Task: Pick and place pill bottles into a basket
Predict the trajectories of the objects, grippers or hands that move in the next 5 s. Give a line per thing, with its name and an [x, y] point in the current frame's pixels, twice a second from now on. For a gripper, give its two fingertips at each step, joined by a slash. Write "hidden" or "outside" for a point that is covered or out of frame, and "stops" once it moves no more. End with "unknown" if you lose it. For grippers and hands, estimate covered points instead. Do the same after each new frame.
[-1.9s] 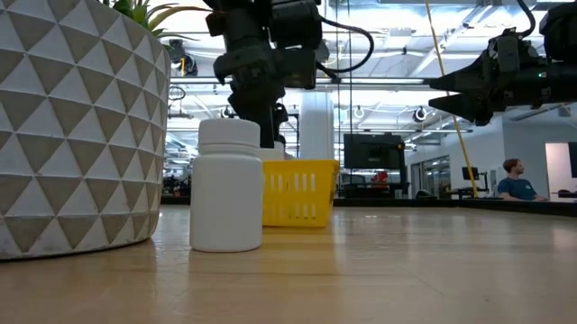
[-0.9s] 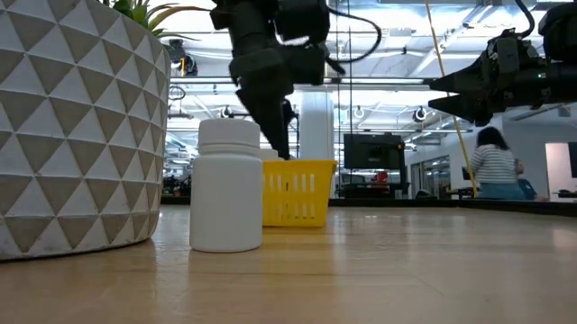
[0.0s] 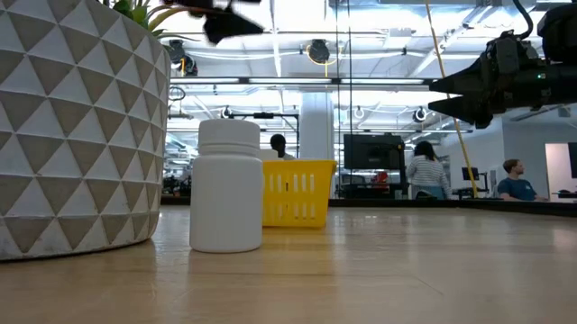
robot's left gripper: [269, 21]/outside [217, 56]/[213, 28] [194, 86]/[192, 65] [190, 95]/[188, 74] [185, 110]/[182, 91] [182, 97]/[178, 77] [168, 99]/[165, 80] [165, 106]/[164, 88] stops
robot's right gripper: [432, 87]/[432, 105] [439, 58]/[429, 86] [409, 24]/[396, 52] outside/[416, 29] outside/[449, 5] outside outside outside outside outside outside

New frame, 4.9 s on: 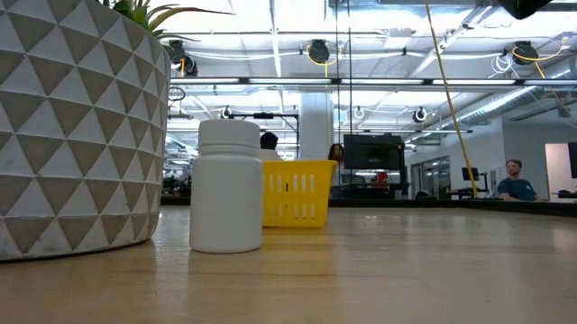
robot's right gripper: outside outside outside outside outside outside outside outside outside outside/[554, 95] [385, 37]/[384, 51]

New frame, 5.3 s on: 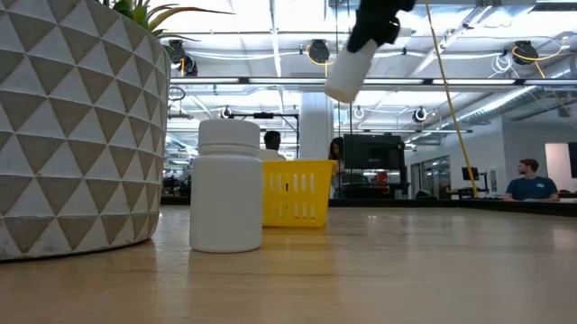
white pill bottle: [261, 186] [261, 186] [261, 186] [261, 186] [261, 186] [282, 186] stops
white pill bottle: [352, 66] [317, 73] [304, 114] [306, 129] [312, 150] [322, 178] [319, 180] [322, 181] [321, 183] [310, 158] [296, 114]
yellow plastic basket: [280, 193] [280, 193] [280, 193] [280, 193] [280, 193] [308, 193] stops
robot's right gripper: [353, 48]/[354, 59] [321, 53]/[321, 65] [309, 92]/[307, 102] [310, 105]/[308, 114] [315, 125]/[312, 133] [325, 152]/[323, 158] [322, 152]/[320, 158] [324, 154]/[322, 160] [325, 154]/[324, 161] [316, 150]/[316, 157] [306, 83]/[308, 95]

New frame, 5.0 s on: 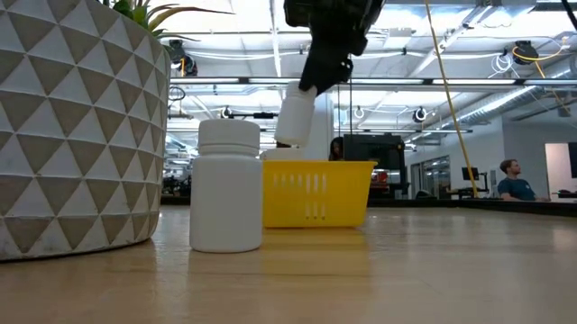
white pill bottle: [284, 186] [284, 186] [285, 186] [289, 186] [300, 186] stops
white pill bottle: [296, 114] [313, 125] [322, 135] [335, 178] [338, 187] stops
yellow plastic basket: [310, 193] [310, 193] [311, 193] [315, 193] [322, 193] stops
robot's left gripper: [166, 116]/[166, 101] [166, 116]/[167, 101] [166, 116]/[167, 101] [166, 117]/[167, 101] [166, 117]/[167, 101] [166, 117]/[167, 101] [166, 117]/[167, 101] [166, 116]/[167, 101] [167, 111]/[164, 88] stops
robot's right gripper: [306, 83]/[308, 95] [324, 92]/[325, 103] [328, 97]/[329, 107] [347, 143]/[347, 152] [343, 147]/[343, 158] [341, 145]/[340, 160] [338, 144]/[339, 160] [331, 86]/[333, 111] outside [433, 6]/[431, 27] [444, 72]/[446, 84]

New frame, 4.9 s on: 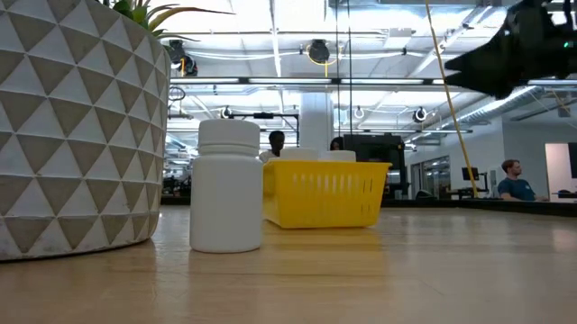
robot's left gripper: [167, 112]/[164, 91] [169, 108]/[165, 83] [205, 48]/[195, 23] outside [248, 18]/outside [258, 27]/outside [269, 23]/outside [275, 68]/[247, 27] [270, 70]/[240, 25] [266, 97]/[224, 48] [276, 115]/[233, 76]
robot's right gripper: [447, 57]/[447, 71] [442, 87]/[441, 101] [440, 87]/[441, 101] [440, 87]/[441, 101] [440, 86]/[441, 102] stops

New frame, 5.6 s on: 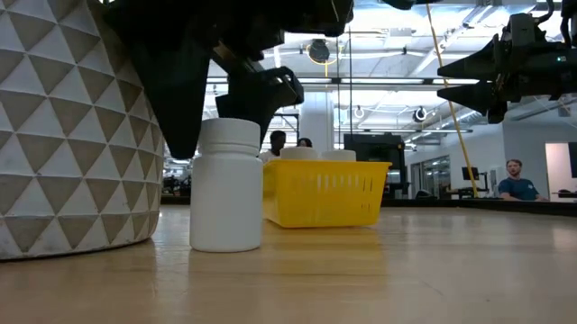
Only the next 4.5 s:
white pill bottle: [227, 185] [227, 185] [230, 182] [260, 104] [285, 47] [291, 75] [293, 94] [296, 112] [298, 122] [298, 122]
robot's left gripper: [266, 137]/[219, 105] [277, 137]/[236, 112] [271, 128]/[243, 112] [289, 65]/[265, 47] [295, 27]/[287, 18] [300, 55]/[293, 47] [303, 79]/[294, 71] [306, 92]/[296, 84] [311, 96]/[302, 87] [309, 98]/[300, 89]

